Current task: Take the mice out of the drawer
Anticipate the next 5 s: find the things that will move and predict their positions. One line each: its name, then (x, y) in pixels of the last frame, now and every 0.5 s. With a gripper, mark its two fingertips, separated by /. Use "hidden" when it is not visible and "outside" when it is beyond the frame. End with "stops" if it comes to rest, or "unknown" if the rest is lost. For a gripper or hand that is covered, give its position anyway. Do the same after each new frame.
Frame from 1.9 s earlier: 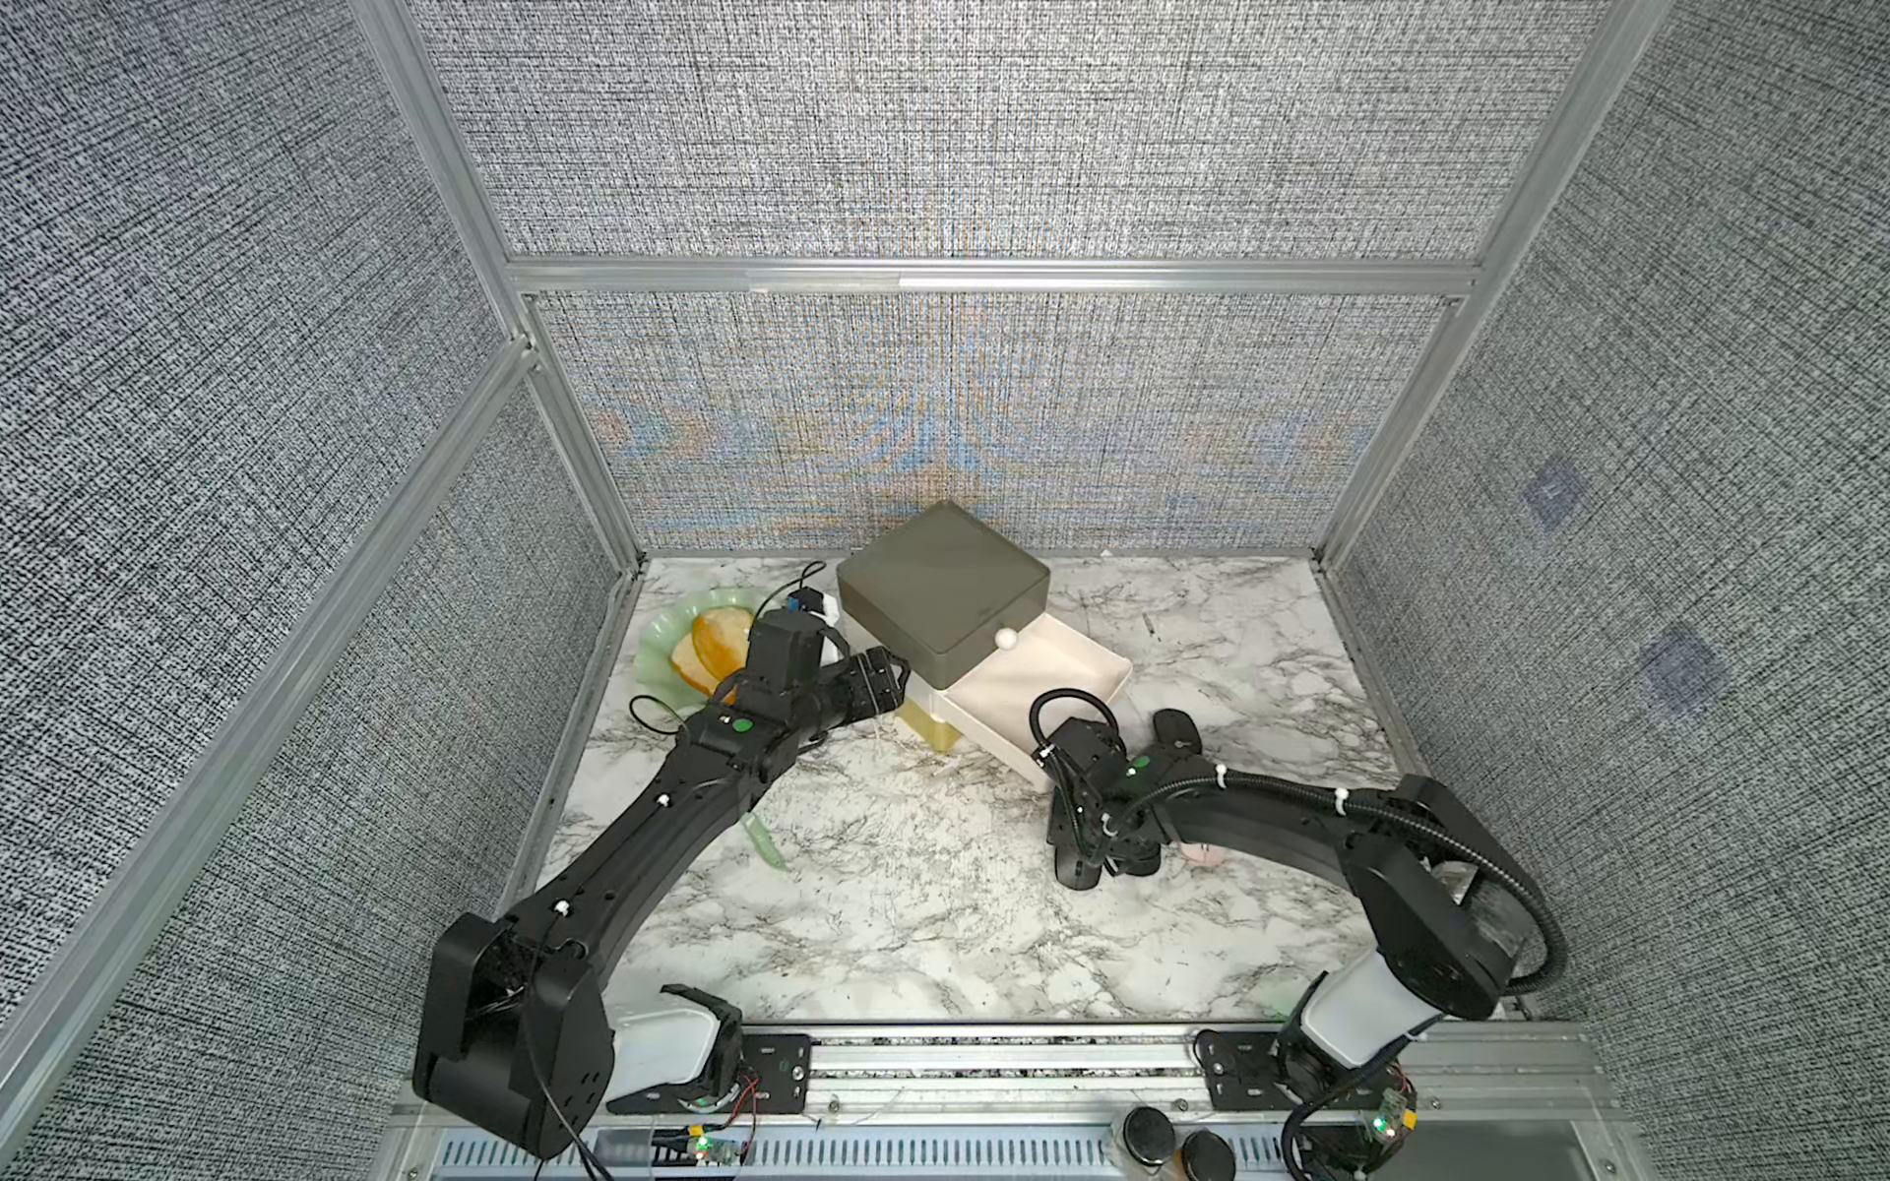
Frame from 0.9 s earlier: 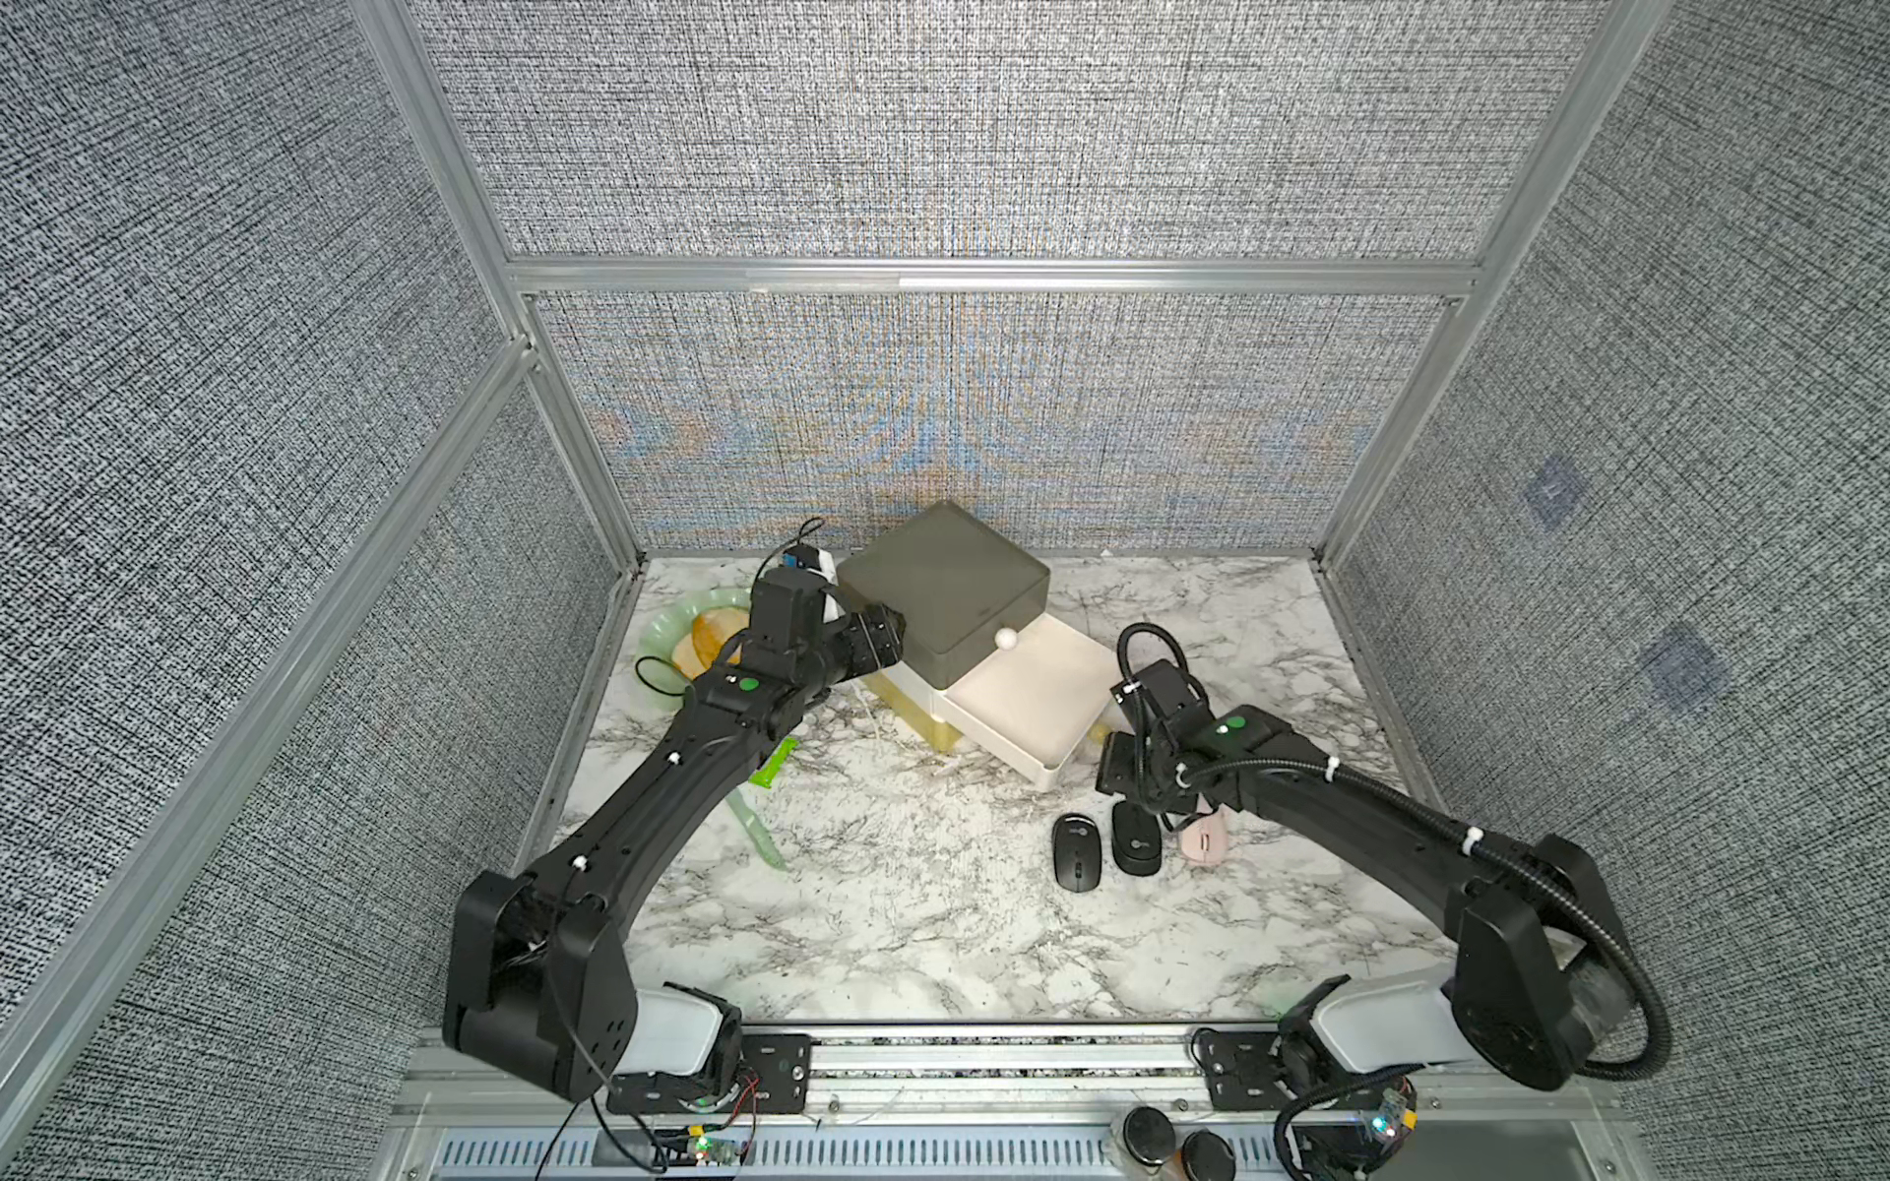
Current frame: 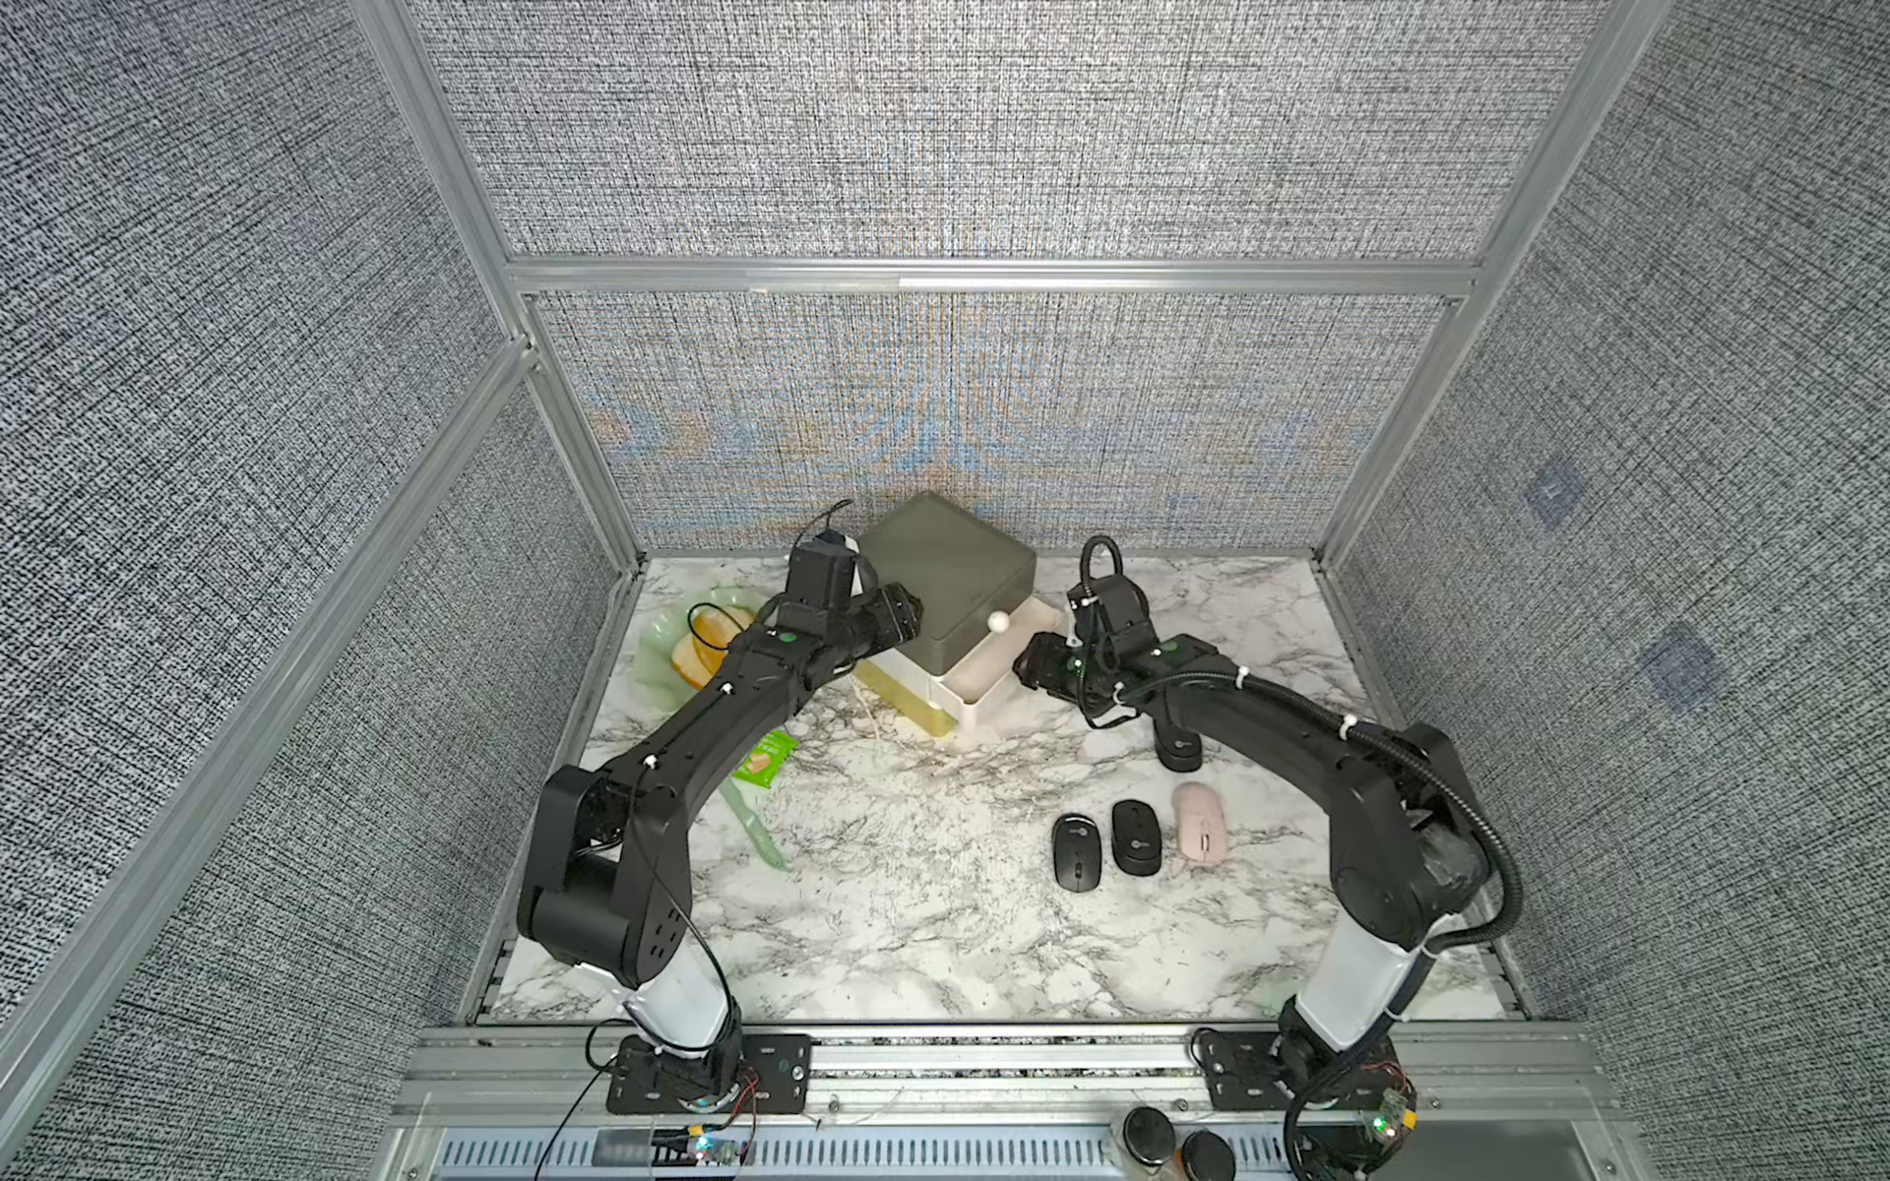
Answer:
yellow drawer: (942, 658) (942, 658) (942, 658) (942, 655) (942, 655) (942, 655) (942, 655) (946, 658) (968, 673) (1002, 697) (1004, 700)
black computer mouse: hidden hidden hidden hidden hidden hidden hidden hidden (1000, 670) (1031, 691) (1034, 691)
black computer mouse: hidden hidden hidden hidden hidden hidden hidden hidden (967, 700) (996, 724) (1001, 726)
robot's right gripper: (1015, 666)/(1050, 680) (998, 645)/(1031, 658) (1045, 670)/(1068, 680) (1007, 640)/(1029, 650) (1020, 666)/(1045, 680) (993, 677)/(1011, 693) (986, 682)/(998, 693) (985, 678)/(991, 684) (1018, 702)/(1023, 707) (1050, 730)/(1057, 735) (1062, 699)/(1091, 709)

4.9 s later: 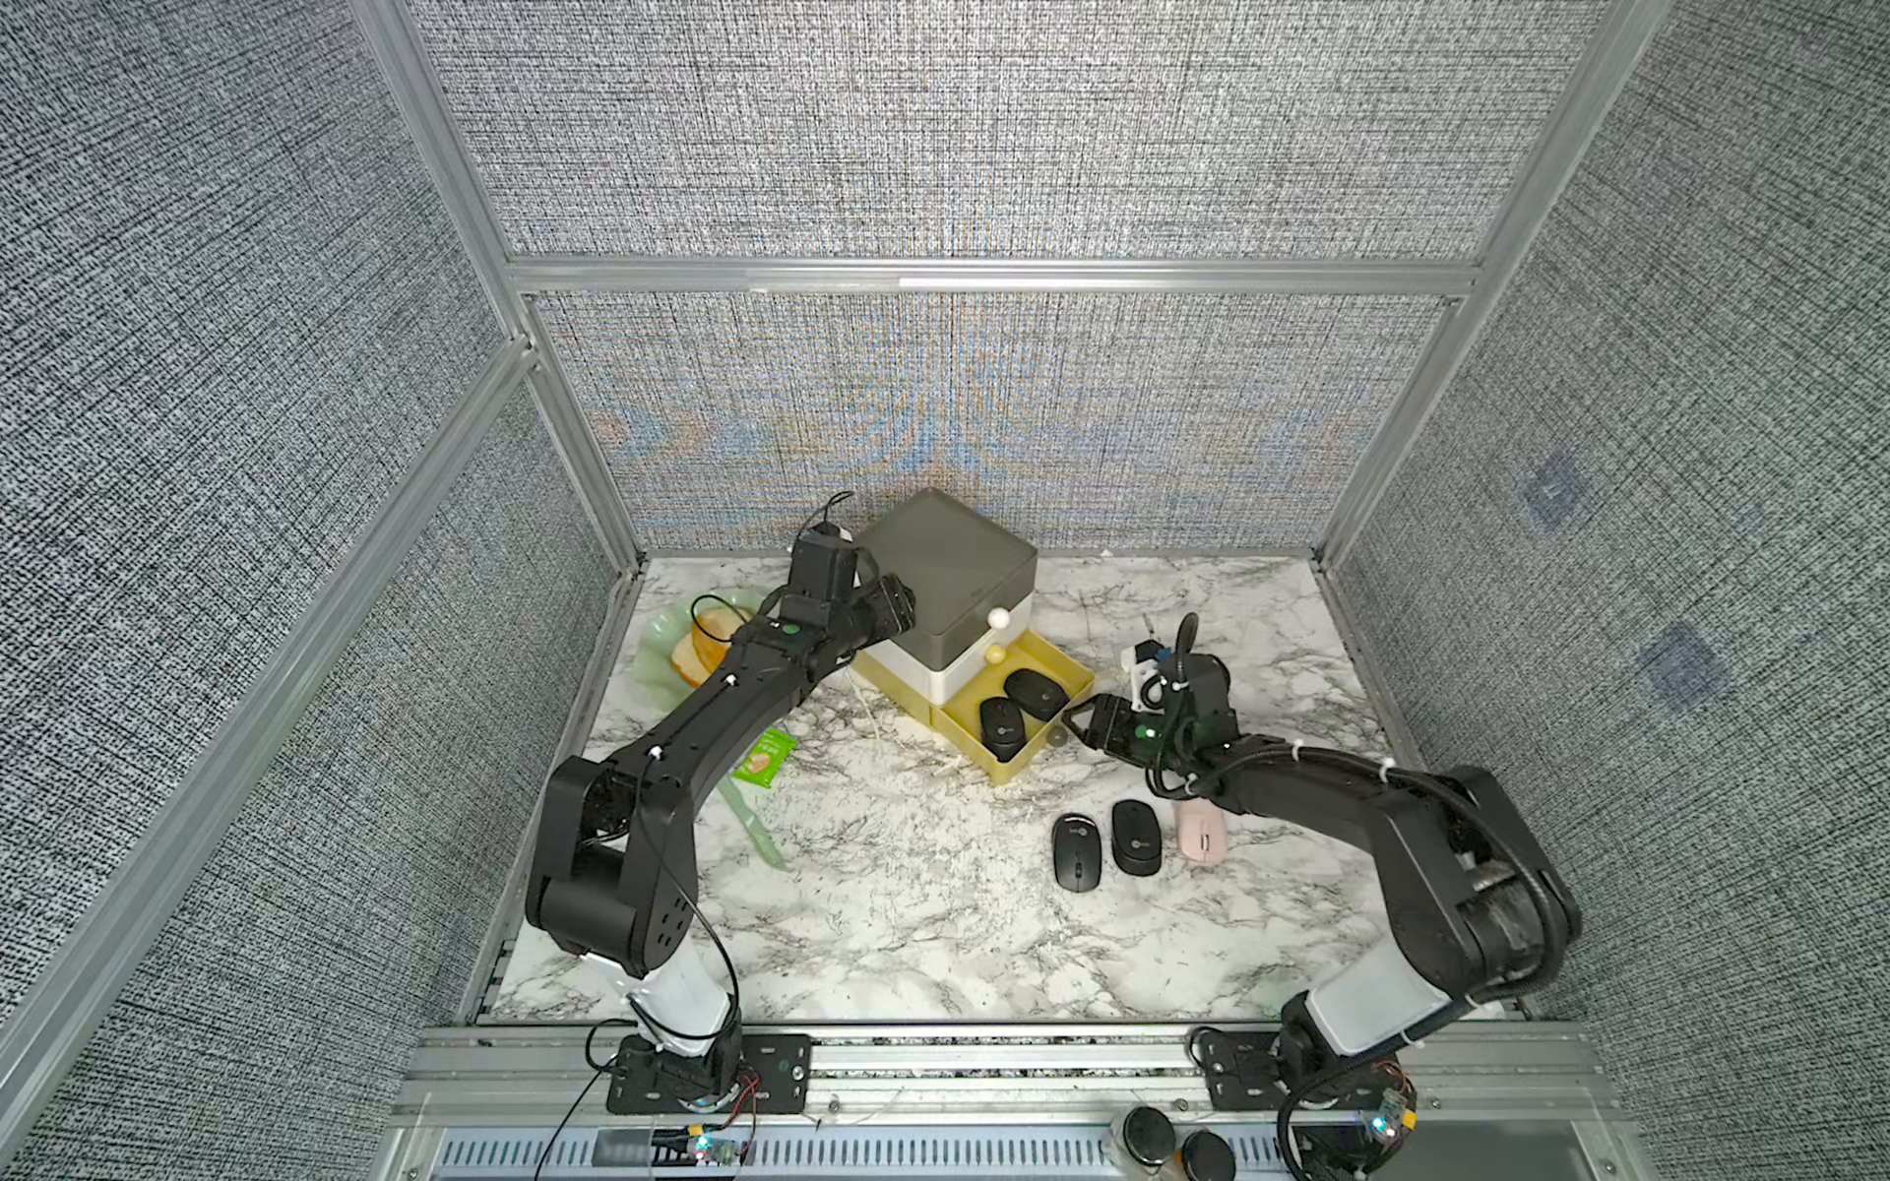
black computer mouse: (1034, 691) (1034, 691) (1034, 691) (1034, 691) (1038, 691) (1039, 691) (1037, 689) (1043, 695) (1053, 690) (1057, 694) (1043, 752)
robot's left gripper: (869, 616)/(911, 599) (870, 625)/(913, 606) (872, 627)/(914, 607) (871, 628)/(912, 606) (863, 620)/(903, 596) (861, 619)/(901, 595) (859, 618)/(899, 594) (859, 615)/(898, 592) (859, 615)/(898, 592) (855, 623)/(895, 599) (833, 655)/(878, 636)
robot's right gripper: (1062, 716)/(1088, 728) (1041, 677)/(1081, 668) (1024, 700)/(1063, 682) (1027, 704)/(1064, 683) (1058, 699)/(1097, 676) (1044, 699)/(1084, 676) (1028, 703)/(1064, 679) (1036, 716)/(1071, 691) (1037, 711)/(1065, 691) (1048, 670)/(1079, 656) (1012, 767)/(1051, 760)

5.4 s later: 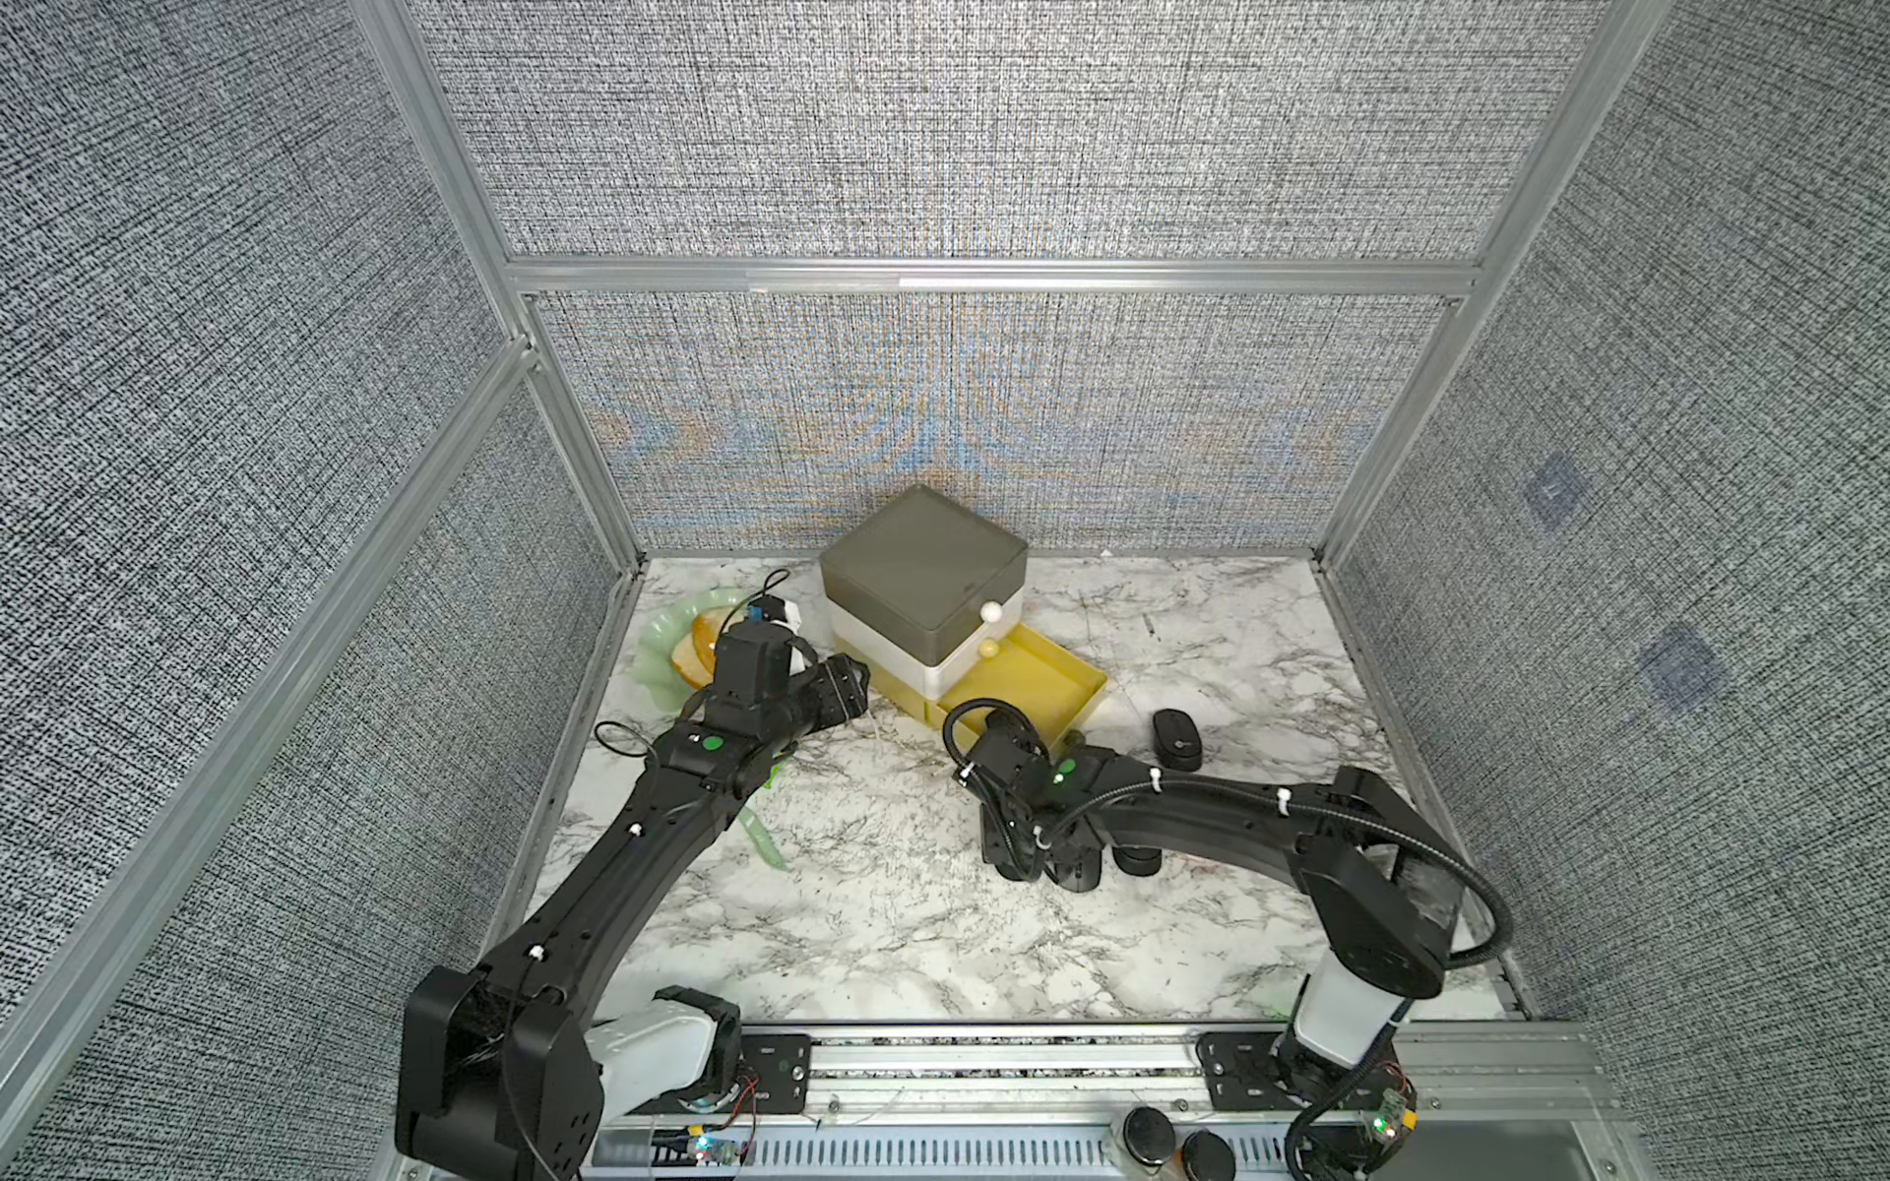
black computer mouse: (1013, 738) (1013, 738) (1013, 738) (1013, 738) (1013, 736) (1015, 728) (1022, 720) (1028, 709) (1033, 714) (1001, 762) (943, 838)
robot's left gripper: (819, 686)/(867, 670) (812, 689)/(861, 673) (816, 663)/(866, 647) (830, 648)/(879, 631) (833, 651)/(882, 634) (834, 654)/(884, 637) (836, 652)/(885, 635) (836, 651)/(885, 634) (833, 646)/(882, 629) (805, 676)/(857, 660) (762, 718)/(818, 700)
robot's right gripper: (993, 839)/(1034, 838) (978, 849)/(1032, 849) (1008, 752)/(1068, 757) (1002, 711)/(1050, 704) (999, 738)/(1041, 723) (1004, 737)/(1040, 719) (1009, 731)/(1042, 715) (1015, 716)/(1046, 704) (1035, 695)/(1069, 685) (982, 782)/(1020, 778) (923, 842)/(962, 841)

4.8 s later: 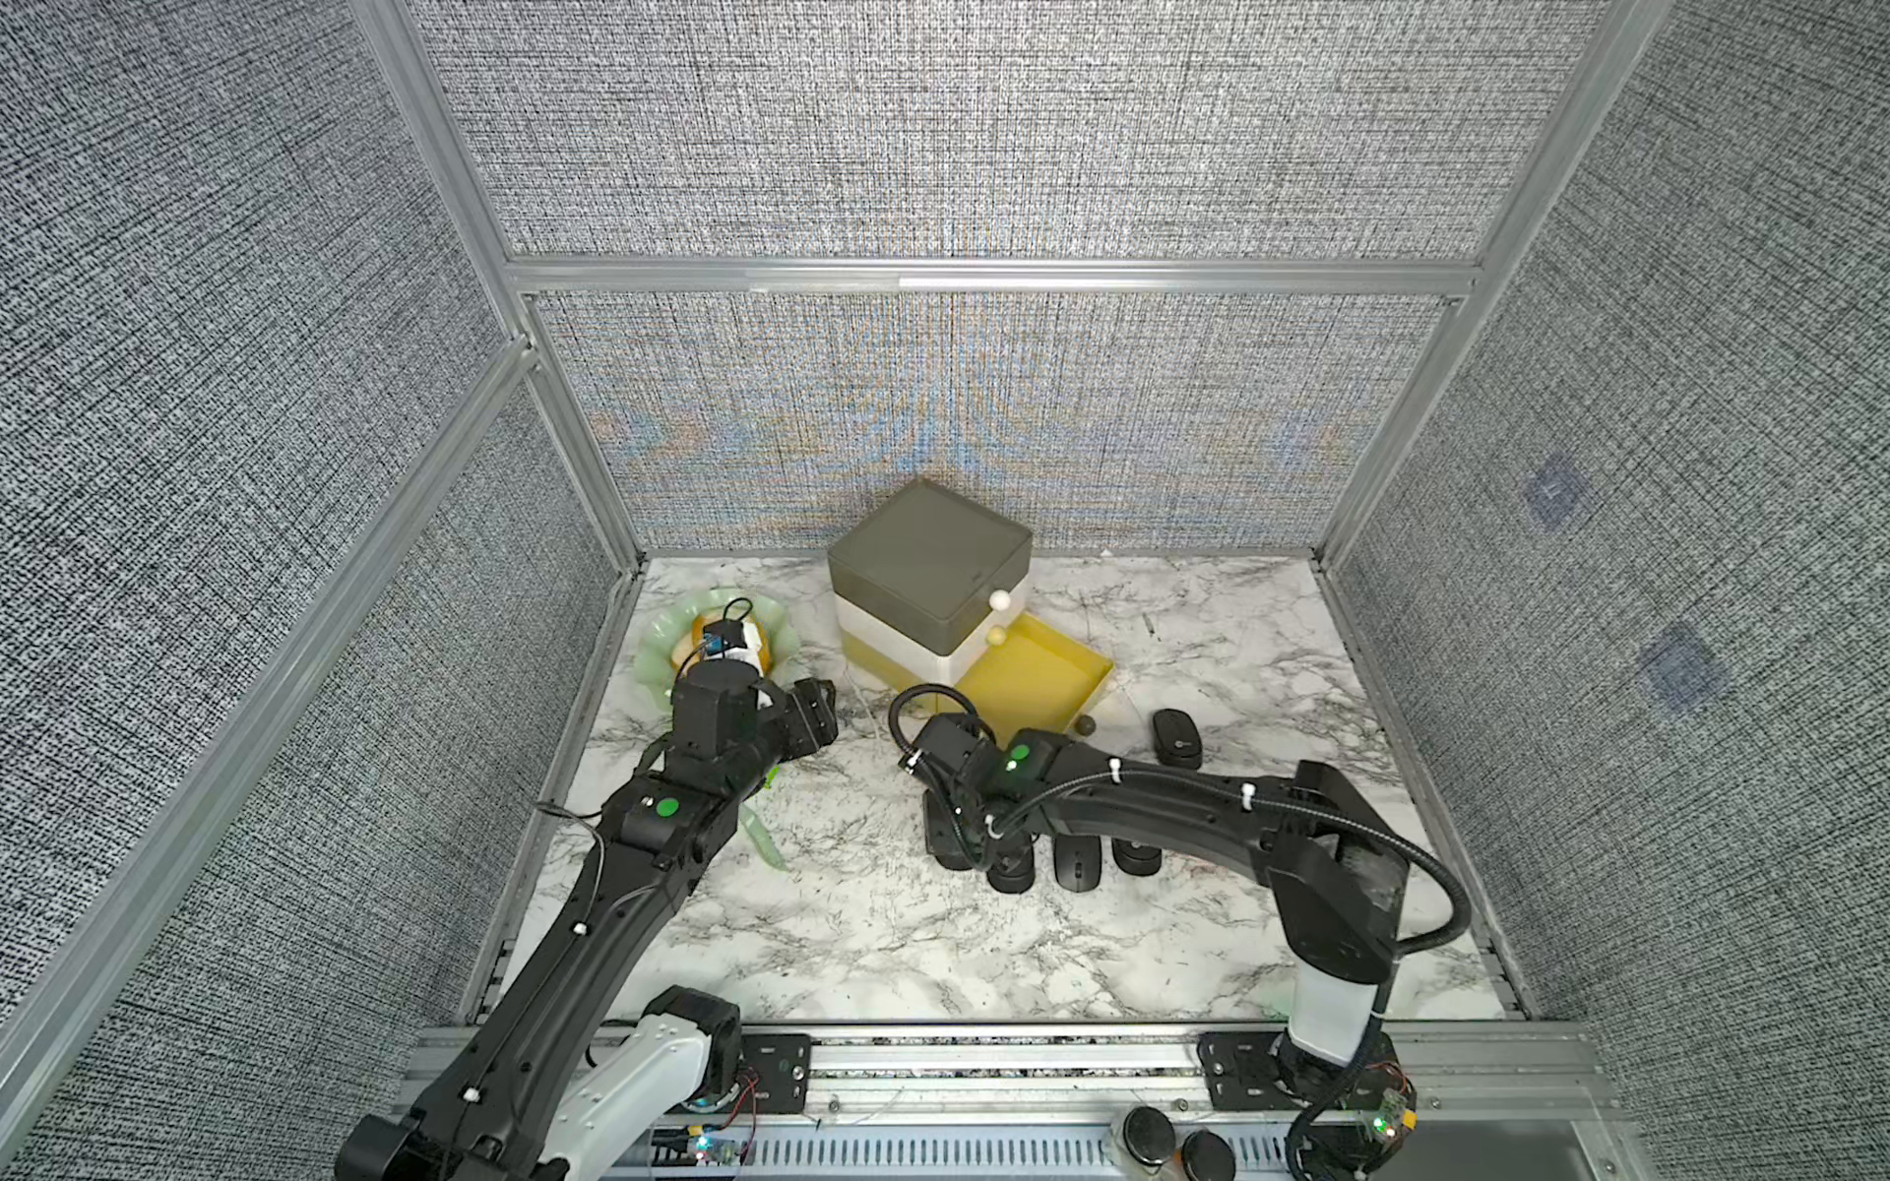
yellow drawer: (1022, 688) (1022, 688) (1022, 688) (1012, 682) (1001, 675) (989, 667) (945, 653) stops
robot's left gripper: (776, 703)/(831, 686) (753, 726)/(810, 708) (756, 689)/(817, 671) (773, 559)/(841, 545) (819, 518)/(874, 511) (861, 553)/(908, 549) (866, 569)/(912, 564) (853, 565)/(901, 556) (852, 568)/(900, 557) (852, 572)/(899, 561) (732, 583)/(806, 562)
robot's right gripper: (935, 829)/(974, 827) (921, 854)/(960, 853) (918, 813)/(974, 814) (1084, 737)/(1125, 748) (1106, 705)/(1139, 717) (1055, 678)/(1084, 689) (1012, 663)/(1040, 674) (1037, 673)/(1061, 683) (1014, 691)/(1018, 694) (990, 681)/(992, 682) (1091, 644)/(1133, 658)

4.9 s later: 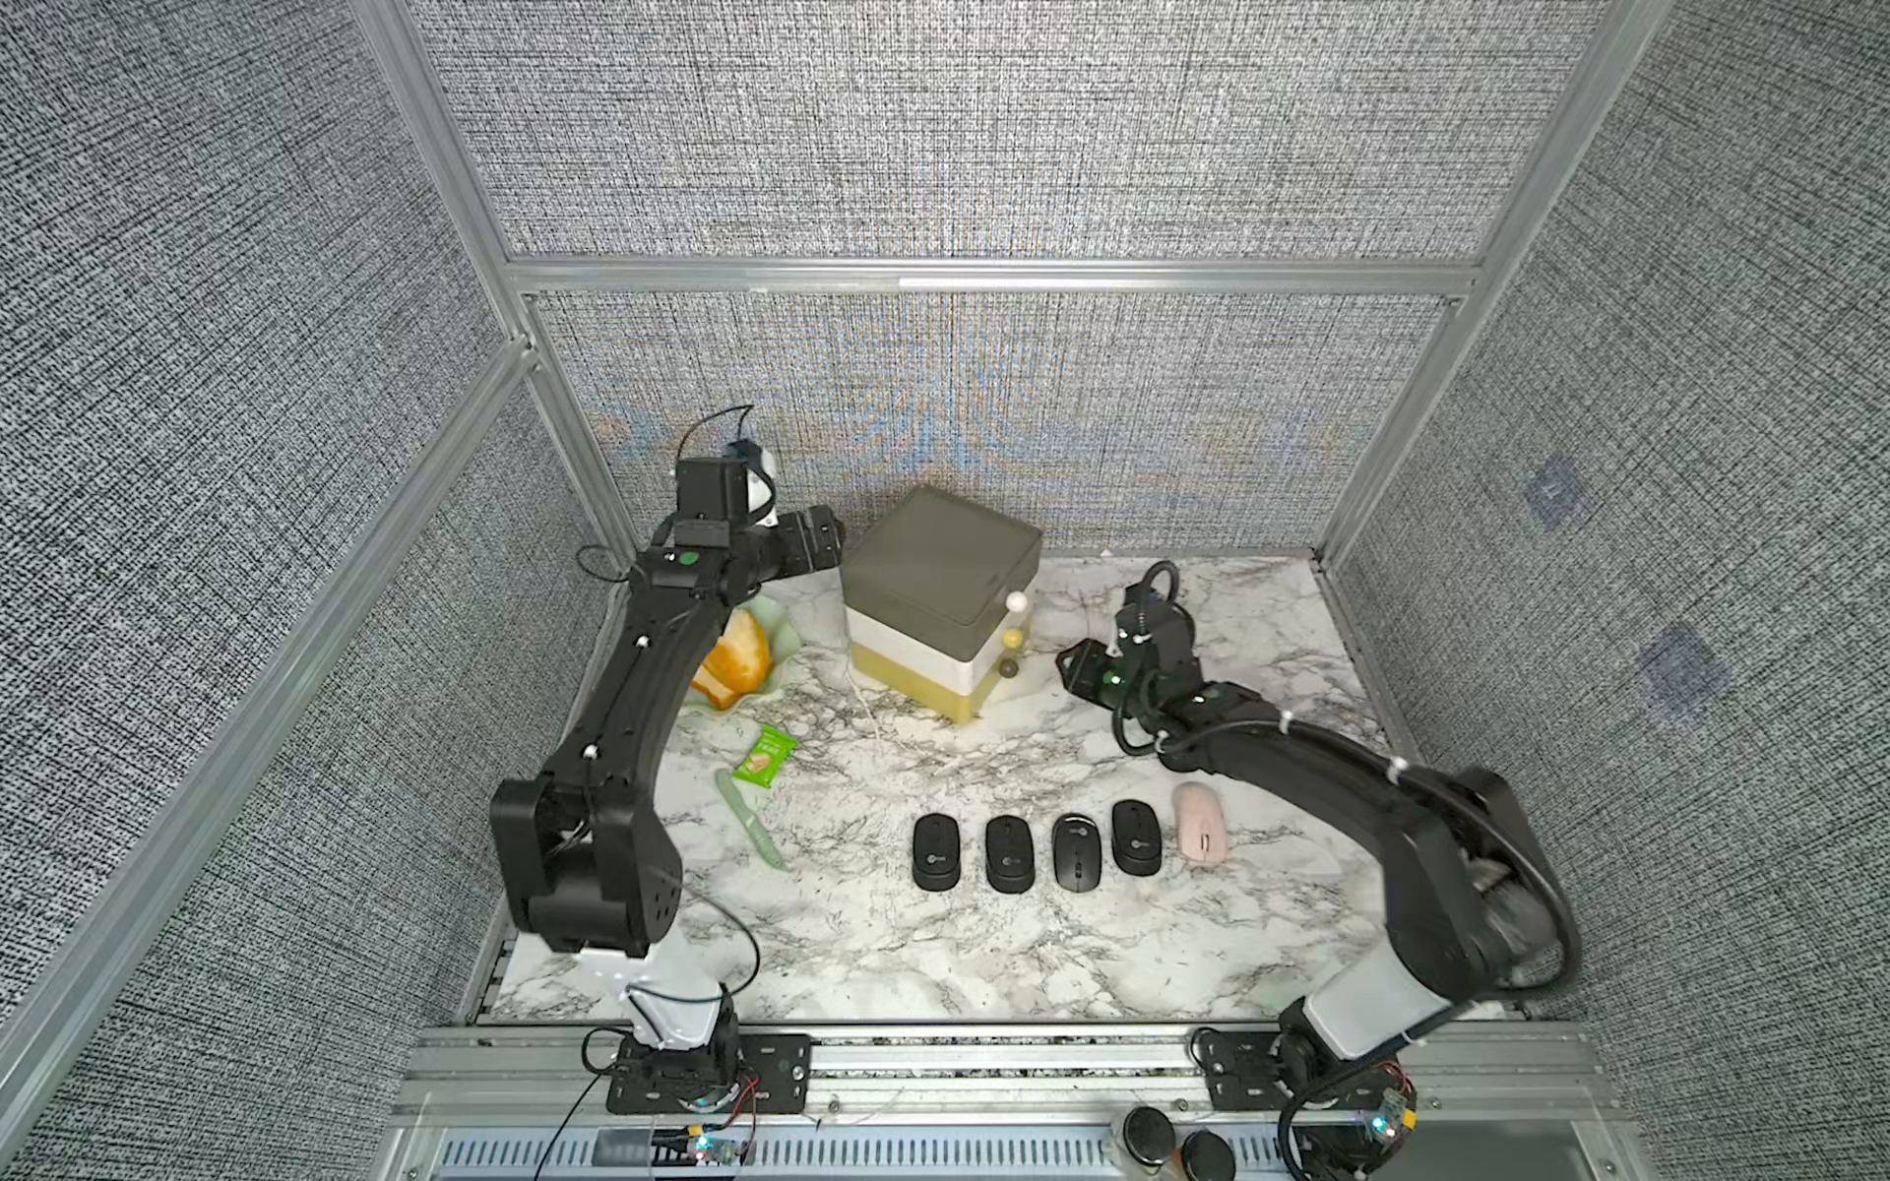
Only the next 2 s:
robot's left gripper: (774, 545)/(842, 531) (655, 790)/(733, 767) (677, 754)/(754, 742) (670, 727)/(749, 713) (685, 727)/(764, 721)
robot's right gripper: (1056, 657)/(1072, 665) (1253, 736)/(1330, 762) (1239, 732)/(1312, 750) (1234, 711)/(1307, 728) (1234, 711)/(1306, 727)

